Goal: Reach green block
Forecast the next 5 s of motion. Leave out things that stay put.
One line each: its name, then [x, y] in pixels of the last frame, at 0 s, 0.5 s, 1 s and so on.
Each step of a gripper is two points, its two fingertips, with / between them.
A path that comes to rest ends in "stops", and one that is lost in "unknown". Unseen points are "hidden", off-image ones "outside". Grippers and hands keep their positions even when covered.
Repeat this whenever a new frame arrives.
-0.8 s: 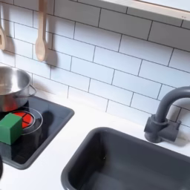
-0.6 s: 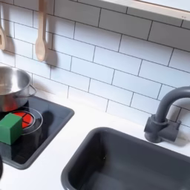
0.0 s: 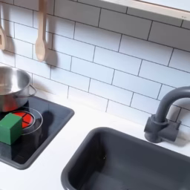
gripper: outside outside outside outside outside outside outside outside/[9, 110] outside/[13, 111] outside/[15, 116] outside/[19, 118]

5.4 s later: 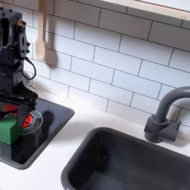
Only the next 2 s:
gripper: outside/[20, 117] outside/[20, 121] outside/[20, 127] outside/[21, 134] outside/[20, 136]

